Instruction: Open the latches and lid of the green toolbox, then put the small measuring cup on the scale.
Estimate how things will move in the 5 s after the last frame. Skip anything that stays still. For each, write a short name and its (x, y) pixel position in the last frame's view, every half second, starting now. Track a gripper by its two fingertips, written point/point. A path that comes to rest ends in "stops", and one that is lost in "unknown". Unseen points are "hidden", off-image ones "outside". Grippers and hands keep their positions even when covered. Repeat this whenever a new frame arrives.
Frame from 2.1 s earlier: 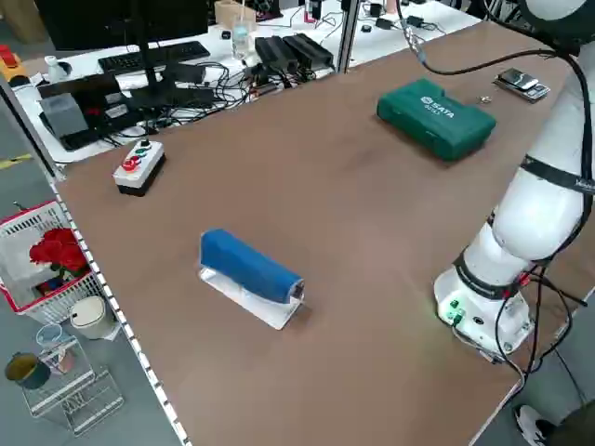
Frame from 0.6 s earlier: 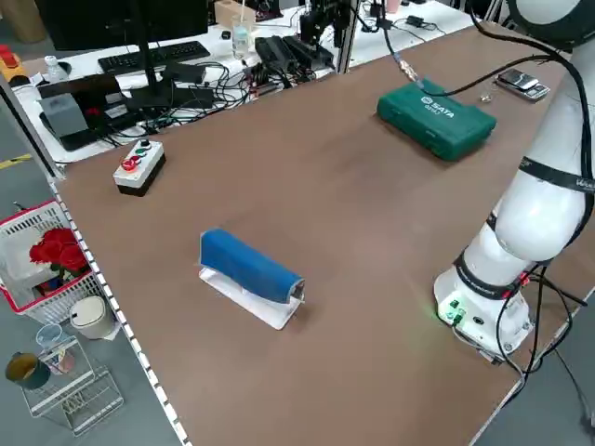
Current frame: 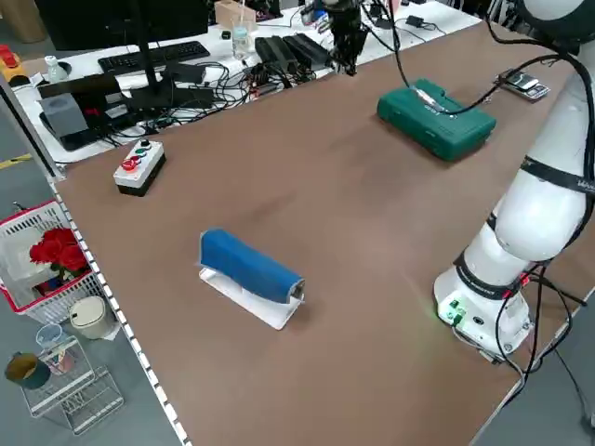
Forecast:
green toolbox: (436, 118) (436, 118) (436, 118) (436, 118) (436, 118) (436, 118) (436, 118) (435, 114) (434, 110) stops
robot's left gripper: (351, 71)/(351, 71) (366, 90)/(366, 90) (368, 102)/(368, 102) (371, 98)/(371, 99) (375, 100)/(375, 101) (375, 100)/(375, 101) (376, 102)/(376, 102) (384, 102)/(384, 102) (397, 93)/(397, 93) (397, 91)/(397, 91) (399, 87)/(399, 87)
robot's right gripper: (518, 26)/(512, 11) (498, 49)/(498, 33) (473, 83)/(473, 68) (466, 96)/(465, 83) (461, 99)/(460, 87) (456, 103)/(456, 94) (455, 103)/(455, 99) (453, 96)/(453, 93) (454, 84)/(453, 80) (456, 70)/(456, 65) (458, 69)/(457, 59)

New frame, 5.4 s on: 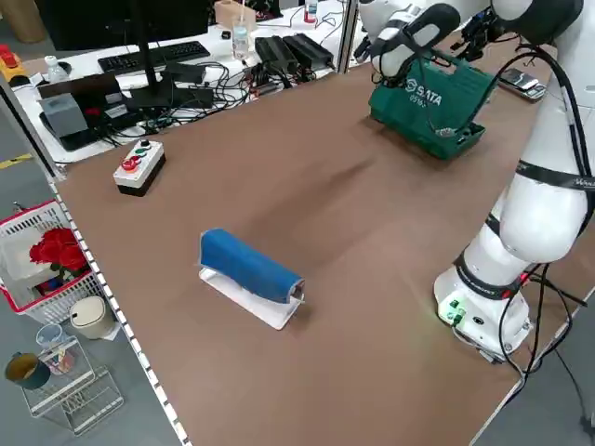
green toolbox: (431, 105) (430, 106) (428, 106) (426, 107) (423, 109) (422, 110) (421, 112) (420, 114) (418, 116) (416, 119) (414, 120)
robot's left gripper: (403, 85)/(403, 86) (412, 87)/(412, 87) (412, 89)/(412, 89) (412, 83)/(412, 83) (412, 82)/(412, 82) (411, 84)/(411, 84) (406, 89)/(406, 89) (401, 97)/(401, 97) (395, 103)/(395, 103) (389, 109)/(389, 109) (382, 114)/(382, 115)
robot's right gripper: (458, 61)/(457, 49) (456, 61)/(455, 47) (448, 63)/(447, 49) (447, 61)/(446, 44) (443, 52)/(441, 33) (432, 42)/(433, 18) (446, 27)/(447, 12) (487, 6)/outside outside outside outside

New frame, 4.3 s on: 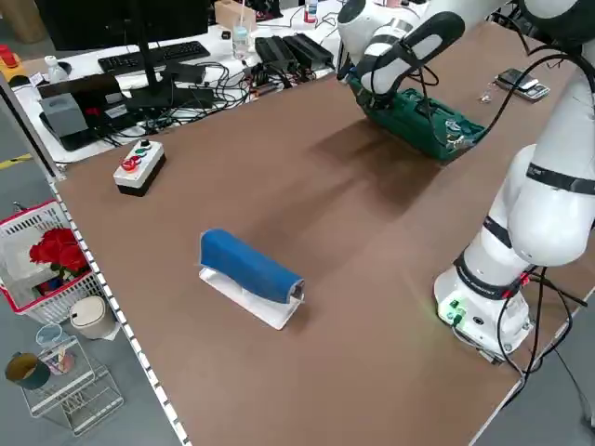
green toolbox: (416, 118) (415, 120) (413, 121) (412, 123) (411, 126) (410, 129) (409, 133) stops
robot's left gripper: (391, 107)/(391, 107) (383, 113)/(383, 113) (377, 121)/(377, 121) (373, 127)/(373, 127) (371, 131)/(371, 132) (369, 140)/(369, 140) (365, 147)/(364, 147) (364, 147)/(364, 148) (363, 145)/(363, 146) (344, 139)/(341, 142) (328, 103)/(308, 115)
robot's right gripper: outside outside (529, 14)/(519, 19) (512, 49)/(500, 53) (500, 73)/(488, 76) (495, 84)/(485, 87) (494, 87)/(486, 89) (491, 88)/(488, 89) stops

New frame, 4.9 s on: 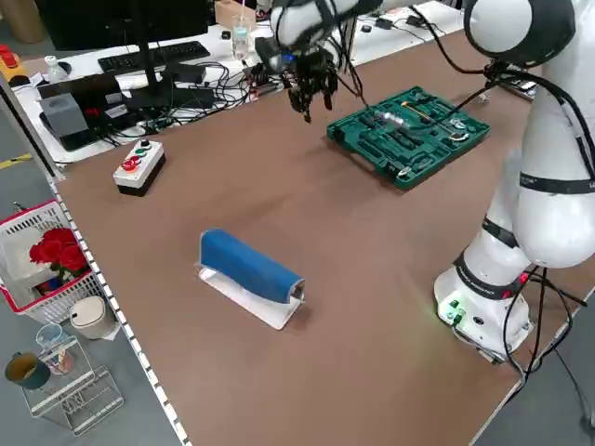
small clear measuring cup: (486, 94) (500, 79) (513, 68) (520, 71) stops
robot's left gripper: (330, 110)/(313, 122) (334, 62)/(309, 74) (346, 19)/(325, 28) outside/(337, 7) (360, 2)/(338, 13) (361, 8)/(339, 17) (363, 10)/(339, 18) (362, 10)/(338, 18) (359, 4)/(335, 13) stops
robot's right gripper: (491, 85)/(490, 86) (498, 77)/(497, 78) (519, 62)/(518, 62) (528, 63)/(528, 64) (527, 65)/(526, 65) (527, 65)/(526, 66) (526, 67)/(525, 68) (527, 65)/(524, 69) (531, 55)/(527, 60) (540, 15)/(531, 23) outside

